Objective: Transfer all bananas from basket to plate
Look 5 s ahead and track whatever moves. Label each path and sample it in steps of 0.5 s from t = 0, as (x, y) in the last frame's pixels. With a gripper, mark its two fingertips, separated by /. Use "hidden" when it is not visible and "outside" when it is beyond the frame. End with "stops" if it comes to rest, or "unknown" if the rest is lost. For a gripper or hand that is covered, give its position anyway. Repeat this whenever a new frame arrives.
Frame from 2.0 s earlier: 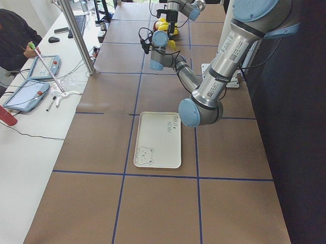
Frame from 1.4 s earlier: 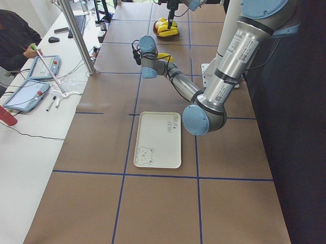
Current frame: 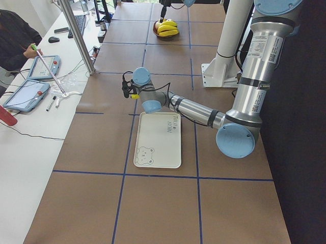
yellow banana: (148, 98) (151, 120) (152, 132) (152, 142) (152, 152) stops
robot's left gripper: (143, 97)/(143, 92) (144, 123)/(143, 118) (150, 141)/(148, 136) (146, 153)/(145, 149) (147, 156)/(146, 150) (147, 158)/(145, 144) (142, 144)/(141, 130) (143, 127)/(141, 112) (145, 117)/(143, 103) stops
robot's right gripper: (161, 23)/(161, 22) (160, 22)/(160, 19) (160, 22)/(160, 19) (160, 21)/(160, 18) (159, 18)/(160, 16) (159, 17)/(160, 15) (159, 16)/(159, 13) (160, 16)/(160, 13) (166, 27)/(165, 23) (170, 33)/(168, 28) (172, 36)/(170, 30)

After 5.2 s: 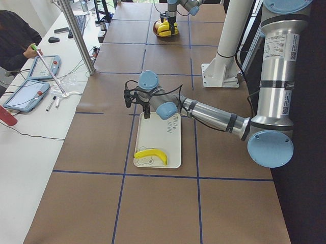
yellow banana: (169, 33) (169, 33) (168, 33) (168, 33) (167, 32) (166, 30) (163, 29) (163, 29) (162, 29) (167, 32) (172, 36)
robot's left gripper: (146, 116)/(144, 101) (146, 116)/(144, 101) (146, 116)/(144, 101) (146, 116)/(144, 101) (147, 113)/(145, 99) (146, 112)/(144, 98) (146, 113)/(144, 98) (144, 103)/(141, 89) (148, 74)/(144, 61) (151, 56)/(146, 43) (159, 49)/(154, 36)
robot's right gripper: (172, 36)/(171, 30) (173, 36)/(172, 30) (173, 37)/(172, 31) (172, 36)/(171, 32) (171, 34)/(170, 31) (170, 31)/(169, 28) (168, 30)/(166, 27) (165, 29)/(164, 27) (166, 30)/(165, 29) (173, 33)/(172, 33) (178, 37)/(176, 37)

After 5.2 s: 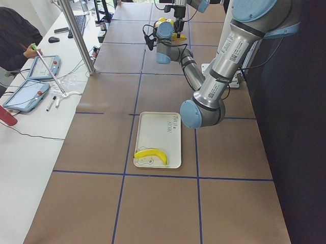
yellow banana: (175, 37) (175, 37) (174, 37) (174, 36) (173, 38) (170, 44) (162, 65) (153, 86) (152, 105) (154, 122) (156, 138)
robot's left gripper: (162, 49)/(157, 36) (167, 46)/(162, 33) (169, 44)/(165, 33) (169, 42)/(166, 36) (168, 42)/(166, 36) (164, 47)/(161, 41) (153, 63)/(151, 57) (148, 88)/(146, 81) (149, 120)/(149, 114) (152, 134)/(152, 128) (152, 140)/(152, 135)
robot's right gripper: (178, 38)/(176, 38) (179, 37)/(176, 37) (179, 37)/(176, 37) (179, 37)/(176, 37) (180, 35)/(176, 35) (182, 30)/(177, 31) (180, 28)/(176, 28) (174, 29)/(172, 28) (171, 30)/(169, 28) stops

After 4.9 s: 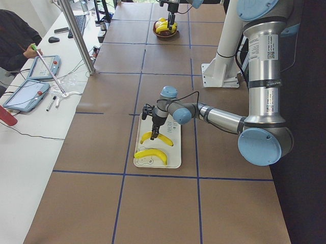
robot's left gripper: (152, 139)/(152, 134) (152, 143)/(153, 136) (153, 137)/(155, 127) (158, 114)/(159, 103) (159, 95)/(159, 84) (162, 90)/(161, 79) (162, 89)/(161, 78) (162, 89)/(161, 78) (163, 88)/(163, 77) (163, 86)/(163, 75) (161, 73)/(160, 61)
robot's right gripper: (170, 30)/(168, 28) (170, 30)/(168, 28) (169, 29)/(168, 27) (168, 28)/(168, 24) (167, 28)/(168, 23) (169, 29)/(168, 22) (170, 31)/(168, 24) (170, 31)/(169, 26) (169, 27)/(168, 24) (166, 22)/(165, 19) (166, 24)/(165, 23)

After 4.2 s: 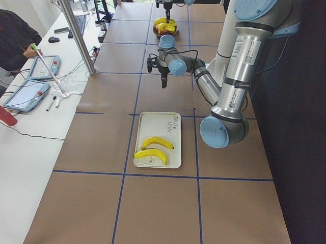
yellow banana: (165, 21) (164, 24) (164, 26) (169, 35) (174, 41) (174, 42) (174, 42) (174, 42) (173, 42) (169, 49) (162, 60)
robot's left gripper: (163, 88)/(163, 77) (162, 81)/(161, 70) (159, 67)/(157, 54) (158, 58)/(153, 45) (157, 48)/(151, 35) (161, 48)/(155, 35) (166, 47)/(160, 35) (165, 44)/(161, 36) (164, 43)/(161, 37) (161, 47)/(159, 41) (154, 69)/(151, 63)
robot's right gripper: (168, 23)/(167, 20) (165, 22)/(164, 20) (168, 27)/(167, 26) (173, 38)/(172, 37) (176, 43)/(175, 43) (177, 43)/(175, 43) (176, 43)/(175, 43) (176, 43)/(174, 43) (176, 42)/(174, 42) (178, 36)/(175, 36) (179, 31)/(177, 30)

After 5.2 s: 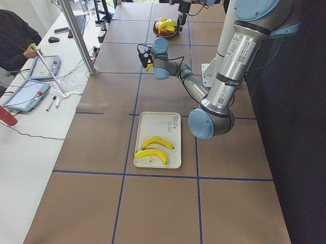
yellow banana: (158, 65) (158, 90) (157, 114) (156, 129) stops
robot's left gripper: (151, 79)/(149, 74) (152, 108)/(151, 102) (152, 124)/(151, 118) (150, 133)/(149, 126) (153, 126)/(152, 114) (159, 111)/(159, 98) (156, 105)/(156, 92) (152, 100)/(153, 88) stops
robot's right gripper: (179, 31)/(177, 30) (177, 32)/(175, 30) (175, 32)/(174, 30) (175, 32)/(173, 29) (173, 31)/(172, 28) (171, 28)/(170, 23) (169, 20)/(168, 15) (168, 17)/(166, 13) (168, 21)/(166, 18) stops

